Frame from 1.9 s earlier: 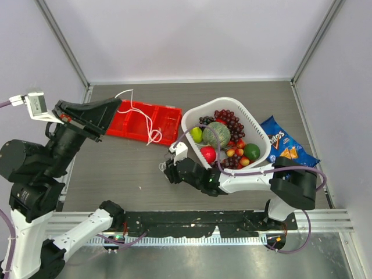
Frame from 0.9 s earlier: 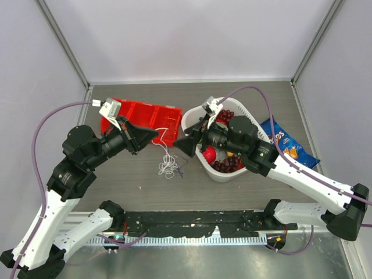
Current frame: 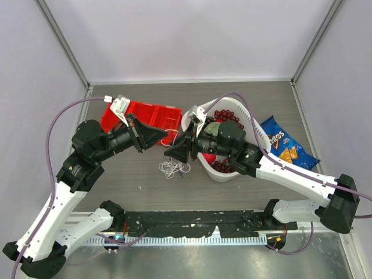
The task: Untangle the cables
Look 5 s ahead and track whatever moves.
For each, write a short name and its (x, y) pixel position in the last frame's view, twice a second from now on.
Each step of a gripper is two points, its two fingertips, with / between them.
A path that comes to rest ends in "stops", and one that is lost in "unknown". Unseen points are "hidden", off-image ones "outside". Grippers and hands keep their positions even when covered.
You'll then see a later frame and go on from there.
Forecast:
white cable: (177, 155) (173, 153) (173, 145) (184, 122) (192, 149) (189, 155) (185, 161) (182, 167) (181, 163) (171, 155) (153, 139)
robot's left gripper: (167, 132)/(167, 132) (164, 129)/(164, 129) (156, 133)/(156, 133) (166, 141)/(166, 141) (154, 125)/(164, 134) (184, 142)/(190, 146) (189, 155)/(187, 160) (189, 161)/(186, 167) (188, 162)/(187, 163) (184, 151)/(184, 152) (156, 127)/(156, 127)
robot's right gripper: (165, 153)/(168, 144) (166, 149)/(167, 147) (176, 134)/(176, 134) (190, 116)/(190, 116) (195, 137)/(195, 137) (190, 155)/(190, 155) (183, 160)/(183, 159) (174, 152)/(174, 152) (178, 148)/(178, 147) (183, 144)/(193, 133) (205, 151)/(217, 142)

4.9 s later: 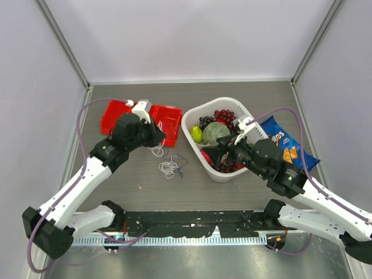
white cable: (158, 145) (144, 124) (141, 123) (141, 127) (143, 122) stops
white cable: (167, 168) (167, 168) (167, 168) (167, 168) (167, 168) (167, 168) (167, 168) (167, 168) (164, 164) (140, 139) (115, 126)
white cable: (169, 168) (169, 168) (169, 168) (169, 168) (169, 168) (169, 168) (169, 168) (169, 168) (166, 166) (163, 161) (169, 162)
robot's left gripper: (164, 135)/(165, 135) (142, 112)/(143, 112) (145, 115)/(145, 115) (138, 121)/(147, 116) (132, 122)/(147, 111) (155, 162)/(166, 156) (158, 164)/(166, 160) (161, 167)/(165, 165) (159, 158)/(159, 158) (123, 126)/(123, 126) (94, 119)/(94, 119)
robot's right gripper: (203, 148)/(216, 139) (210, 155)/(222, 147) (210, 156)/(223, 148) (208, 157)/(220, 150) (202, 159)/(214, 152) (174, 171)/(181, 165) (172, 174)/(180, 167) (171, 174)/(178, 169) (174, 172)/(175, 172) (178, 175)/(178, 175) (180, 177)/(181, 176)

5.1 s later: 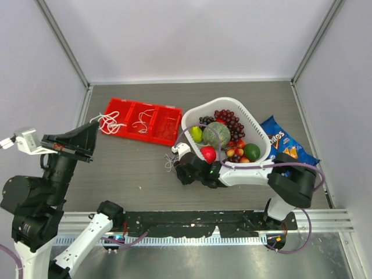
white cable: (109, 123) (146, 133) (162, 142) (166, 138) (177, 141) (184, 148) (182, 154) (183, 152) (190, 148) (185, 147) (183, 151)
robot's left gripper: (98, 119)/(98, 119) (140, 127)/(141, 127) (155, 135)/(156, 135) (158, 135)/(158, 135) (148, 136)/(158, 135) (168, 146)/(170, 144) (181, 146)/(178, 150) (185, 147)/(183, 150) (184, 146)/(180, 153) (189, 150)/(188, 151) (185, 151)/(185, 151)
robot's right gripper: (179, 177)/(183, 174) (171, 157)/(180, 146) (167, 155)/(173, 145) (168, 149)/(168, 149) (180, 146)/(180, 146) (188, 163)/(188, 163) (185, 164)/(185, 164) (182, 163)/(182, 163) (191, 161)/(191, 161) (187, 160)/(187, 160) (190, 160)/(187, 157)

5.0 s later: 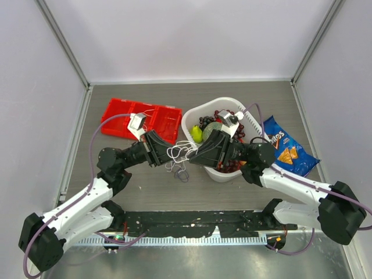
white cable: (183, 151) (183, 150) (183, 140) (186, 136) (180, 135) (164, 142) (156, 143) (150, 153) (157, 184) (165, 188) (166, 188)
robot's left gripper: (185, 151)/(185, 151) (185, 150)/(184, 150) (182, 144)/(182, 144) (155, 143)/(156, 143) (115, 138)/(115, 138) (63, 147)/(64, 147) (58, 147)/(59, 147) (110, 136)/(111, 136) (147, 168)/(148, 168) (159, 183)/(163, 181) (147, 185)/(162, 175)
robot's right gripper: (189, 160)/(187, 157) (189, 163)/(186, 159) (189, 158)/(189, 158) (222, 134)/(222, 134) (247, 136)/(247, 136) (265, 135)/(265, 135) (263, 134)/(263, 134) (181, 168)/(181, 168) (166, 184)/(166, 184) (170, 191)/(170, 191) (172, 192)/(172, 192)

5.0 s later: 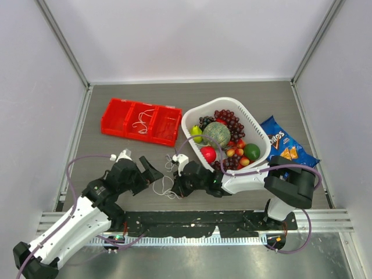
white cable: (166, 188) (166, 188) (165, 187) (163, 184) (142, 129) (142, 119) (142, 119) (140, 120) stops
robot's left gripper: (148, 185)/(162, 175) (160, 195)/(166, 185) (167, 190)/(169, 186) (162, 183)/(163, 183) (139, 129)/(139, 129) (139, 113)/(139, 113) (141, 120)/(142, 120) (134, 122)/(142, 112) (119, 119)/(128, 108) (121, 117)/(125, 113) (123, 116)/(124, 115)
robot's right gripper: (172, 192)/(172, 192) (172, 191)/(172, 191) (172, 191)/(172, 191) (174, 186)/(179, 182) (194, 164)/(201, 160) (202, 167)/(209, 162) (201, 169)/(208, 164) (198, 169)/(206, 165) stops

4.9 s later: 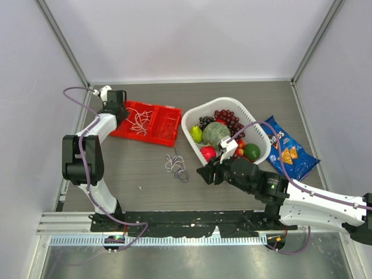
white cable: (174, 163) (174, 163) (174, 163) (174, 163) (174, 163) (174, 163) (174, 163) (174, 164) (166, 155) (159, 152) (154, 151)
thin purple cable: (181, 171) (181, 171) (181, 171) (181, 171) (181, 171) (181, 171) (181, 171) (180, 169) (168, 159) (161, 156) (156, 155)
robot's left gripper: (123, 115)/(123, 115) (133, 119)/(133, 119) (125, 124)/(137, 115) (148, 157)/(160, 151) (161, 157)/(168, 152) (166, 152)/(171, 149) (166, 156)/(171, 152) (169, 157)/(170, 156) (162, 148)/(163, 148) (154, 145)/(154, 145) (150, 143)/(150, 143)
robot's right gripper: (198, 170)/(205, 166) (196, 170)/(203, 166) (185, 177)/(192, 172) (173, 176)/(181, 171) (178, 180)/(186, 176) (178, 180)/(185, 176) (178, 180)/(185, 175) (178, 180)/(185, 175) (174, 178)/(183, 171) (167, 170)/(177, 162) (165, 165)/(173, 158)

